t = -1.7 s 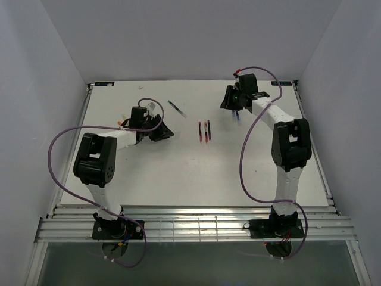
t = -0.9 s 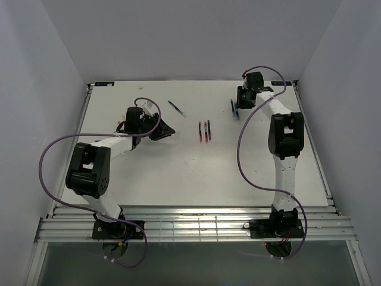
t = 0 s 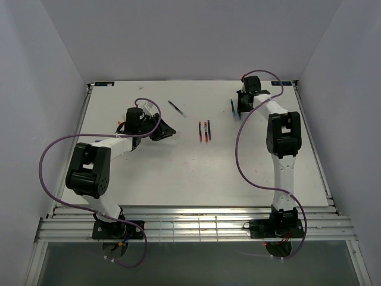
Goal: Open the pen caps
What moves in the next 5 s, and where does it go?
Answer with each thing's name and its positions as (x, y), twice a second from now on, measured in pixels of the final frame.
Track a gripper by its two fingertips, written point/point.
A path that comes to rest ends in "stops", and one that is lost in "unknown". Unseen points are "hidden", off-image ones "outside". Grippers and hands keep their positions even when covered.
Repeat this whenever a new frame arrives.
dark blue pen: (239, 112) (226, 129) (212, 146) (203, 149) (197, 147) (196, 147) (195, 147) (193, 147) (192, 118) (209, 116) (221, 121)
clear pen cap: (240, 120) (227, 139) (214, 159) (205, 162) (200, 161) (198, 161) (196, 161) (194, 161) hidden hidden hidden
robot's left gripper: (172, 134)/(175, 131) (175, 133)/(178, 130) (195, 147)/(199, 146) (198, 159)/(202, 158) (199, 159)/(203, 159) (200, 161)/(202, 161) (200, 162)/(201, 162) (197, 164)/(198, 164) (190, 170)/(191, 169) (172, 144)/(173, 143) (167, 140)/(169, 139)
robot's right gripper: (239, 111)/(240, 111) (246, 117)/(246, 117) (213, 143)/(213, 143) (198, 142)/(199, 142) (195, 142)/(195, 143) (194, 142)/(195, 142) (193, 144)/(195, 145) (191, 147)/(192, 147) (192, 104)/(192, 105) (208, 110)/(208, 110) (221, 123)/(221, 123)

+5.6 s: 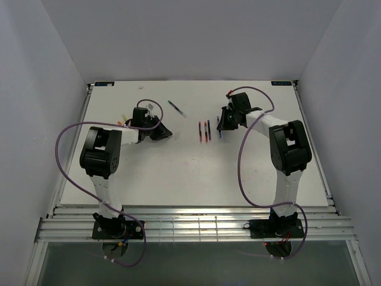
light blue pen: hidden hidden hidden hidden (233, 110) (233, 110) (231, 109) (236, 102) (216, 138) (204, 151) (200, 150)
clear pen cap: hidden hidden hidden hidden (234, 118) (234, 118) (233, 117) (237, 113) (218, 151) (206, 164) (201, 165)
robot's left gripper: (170, 134)/(171, 133) (169, 133)/(171, 131) (169, 133)/(172, 131) (167, 133)/(171, 131) (167, 131)/(171, 128) (167, 131)/(171, 128) (167, 133)/(172, 129) (167, 127)/(173, 123) (189, 150)/(195, 150) (196, 161)/(202, 161) (200, 166)/(205, 166)
robot's right gripper: (219, 129)/(219, 129) (215, 131)/(216, 131) (213, 130)/(216, 130) (214, 122)/(218, 122) (230, 93)/(236, 94) (230, 107)/(236, 107) (231, 106)/(231, 106) (237, 95)/(237, 95) (211, 137)/(212, 137) (201, 144)/(202, 144) (198, 143)/(199, 143)

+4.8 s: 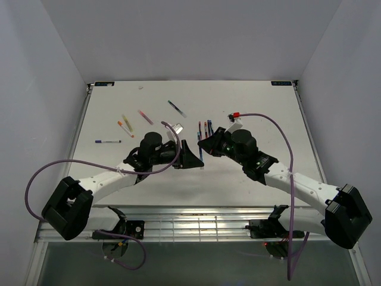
light blue pen: (200, 151) (199, 150) (198, 150) (198, 144) (202, 110) (215, 107) (225, 120) (222, 128) (220, 129) (216, 130) (214, 130)
clear pen cap: (202, 165) (201, 164) (200, 165) (199, 165) hidden hidden hidden hidden hidden hidden (167, 129)
robot's left gripper: (198, 164)/(204, 164) (202, 167)/(204, 167) (203, 167)/(204, 167) (202, 168)/(203, 168) (194, 177)/(195, 176) (174, 139)/(176, 138) (163, 136)/(165, 135) (164, 133)/(165, 132) (165, 133)/(168, 131) stops
robot's right gripper: (199, 143)/(199, 143) (197, 142)/(198, 143) (195, 145)/(198, 145) (194, 150)/(195, 150) (198, 101)/(199, 102) (216, 111)/(217, 111) (222, 125)/(223, 125) (220, 130)/(221, 130) (218, 131)/(219, 131) (215, 131)/(218, 131) (213, 130)/(216, 130)

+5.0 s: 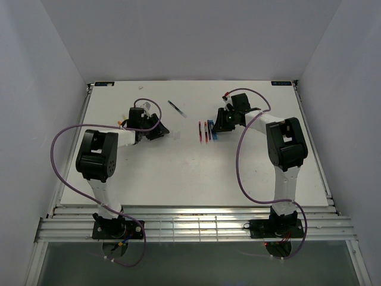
green pen: (177, 109) (177, 109) (177, 109) (177, 109) (177, 109) (176, 109) (176, 109) (176, 107) (180, 109) (179, 141) (174, 141)
clear pen cap: (183, 115) (183, 115) (183, 115) hidden hidden hidden hidden hidden (187, 119) (185, 152) (180, 152)
robot's left gripper: (163, 134)/(168, 131) (160, 127)/(168, 123) (161, 116)/(169, 111) (158, 123)/(167, 117) (161, 128)/(168, 122) (161, 129)/(169, 124) (162, 129)/(169, 124) (161, 129)/(168, 124) (163, 132)/(169, 126) (165, 142)/(170, 136) (166, 144)/(170, 138)
robot's right gripper: (213, 130)/(216, 130) (214, 127)/(217, 128) (210, 117)/(217, 116) (191, 109)/(200, 105) (181, 117)/(189, 110) (177, 118)/(184, 112) (180, 116)/(181, 116) (182, 112)/(182, 112) (186, 122)/(187, 122) (185, 150)/(185, 150) (181, 151)/(181, 151)

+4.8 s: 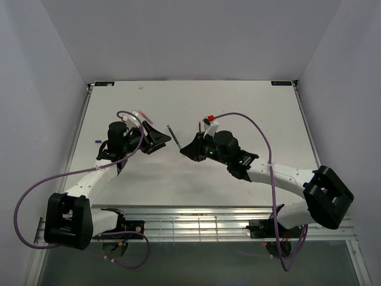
green pen: (176, 139) (171, 145) (165, 147) (162, 146) (162, 146) (167, 145) (175, 143) (183, 141) (181, 141) (179, 142) (179, 137)
clear pen cap: (182, 150) (177, 154) (170, 157) (163, 158) (163, 159) (168, 159) (175, 157) (181, 155) (179, 155) stops
robot's left gripper: (165, 144)/(171, 138) (166, 144)/(171, 138) (169, 135)/(170, 134) (172, 137)/(172, 136) (172, 138)/(172, 137) (167, 139)/(174, 134) (156, 134)/(165, 132) (169, 152)/(175, 151) (177, 155)/(181, 155) (180, 154)/(181, 154) (180, 153)/(181, 153)
robot's right gripper: (181, 150)/(182, 150) (178, 153)/(178, 152) (169, 158)/(169, 158) (157, 156)/(160, 155) (158, 152)/(161, 151) (161, 150)/(161, 150) (175, 148)/(175, 148) (181, 139)/(181, 139) (178, 138)/(178, 138) (176, 139)/(176, 139) (177, 136)/(177, 136)

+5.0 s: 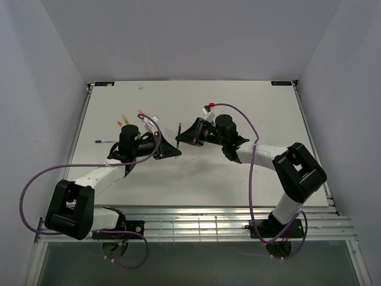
green pen: (179, 141) (185, 89) (213, 106) (231, 116) (228, 123) (224, 127) (218, 129) stops
clear pen cap: (177, 155) (175, 160) hidden hidden (164, 129) stops
robot's left gripper: (181, 154)/(181, 153) (177, 160)/(179, 160) (168, 135)/(169, 135) (164, 130)/(165, 129) (162, 129)/(166, 127) (161, 129)/(168, 126) (158, 130)/(168, 125) (149, 124)/(159, 118) (141, 116)/(151, 110) (142, 118)/(148, 114) (144, 117)/(145, 116)
robot's right gripper: (177, 137)/(177, 137) (182, 82)/(182, 82) (213, 114)/(213, 114) (230, 118)/(230, 118) (228, 127)/(228, 127) (224, 127)/(224, 127) (216, 129)/(219, 129) (218, 128)/(222, 128) (222, 130)/(226, 130) stops

